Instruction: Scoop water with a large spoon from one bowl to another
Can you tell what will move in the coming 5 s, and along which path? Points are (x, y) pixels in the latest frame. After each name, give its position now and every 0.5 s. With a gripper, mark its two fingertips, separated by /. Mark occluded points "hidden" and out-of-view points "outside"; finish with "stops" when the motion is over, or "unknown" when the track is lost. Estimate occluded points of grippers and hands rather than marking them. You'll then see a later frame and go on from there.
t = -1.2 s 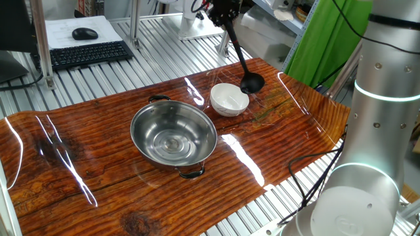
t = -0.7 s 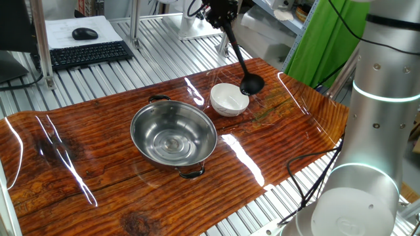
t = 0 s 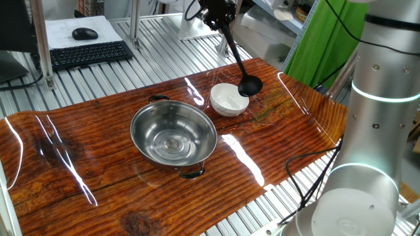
black ladle: (241, 66) (240, 67) (240, 67) (239, 66) (238, 67) (238, 68) (237, 70) (236, 70) stops

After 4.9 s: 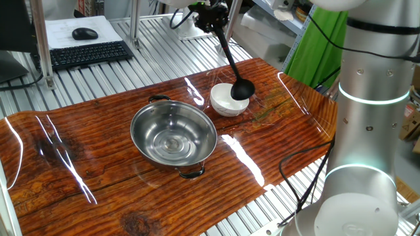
black ladle: (235, 70) (227, 73) (218, 74) (206, 82) (188, 96) (182, 108) (185, 110) (186, 115) (187, 118) (182, 127) (178, 130)
gripper: (219, 33)/(224, 30) (217, 33)/(223, 31) (212, 31)/(218, 29) (204, 37)/(210, 37) (191, 51)/(198, 51) (185, 62)/(192, 63) (187, 66)/(194, 66) (189, 69)/(196, 70) (191, 72)/(197, 73) stops

